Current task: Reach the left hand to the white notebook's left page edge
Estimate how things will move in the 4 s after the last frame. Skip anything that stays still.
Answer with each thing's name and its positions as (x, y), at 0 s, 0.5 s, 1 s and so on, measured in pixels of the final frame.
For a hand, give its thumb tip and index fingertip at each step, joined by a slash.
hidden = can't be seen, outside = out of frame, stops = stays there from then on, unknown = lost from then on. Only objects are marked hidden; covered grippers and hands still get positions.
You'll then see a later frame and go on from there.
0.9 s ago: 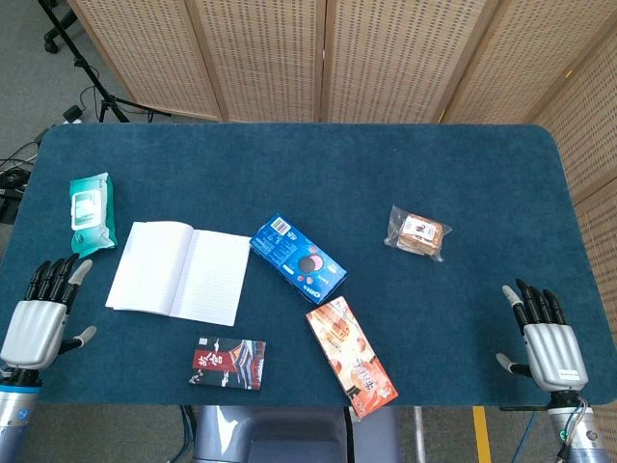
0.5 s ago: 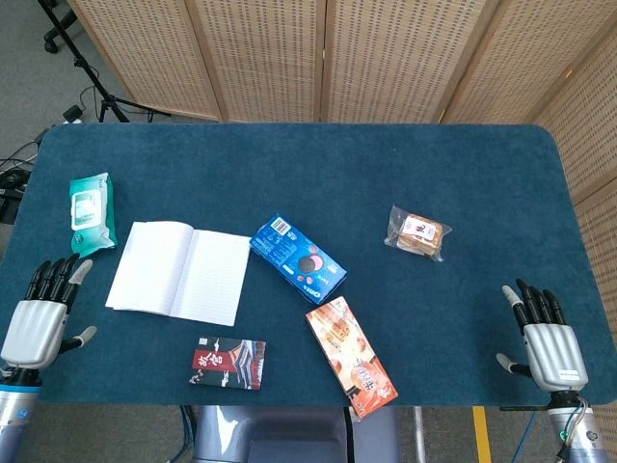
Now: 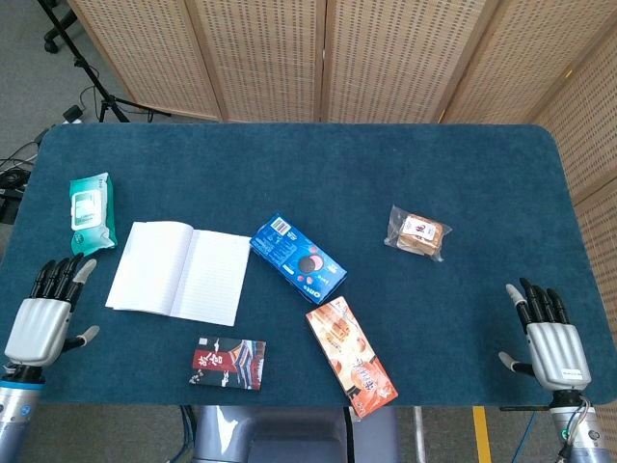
white open notebook: (180, 272) (180, 272) (180, 272) (180, 272) (180, 272) (180, 272) (182, 270) (184, 264) (192, 259)
left robot hand: (97, 328)/(94, 260) (105, 324)/(107, 258) (116, 320)/(122, 257) (129, 313)/(138, 253) (134, 313)/(145, 253) (136, 312)/(148, 252) (139, 310)/(152, 252) (146, 306)/(159, 251) (155, 302)/(168, 249)

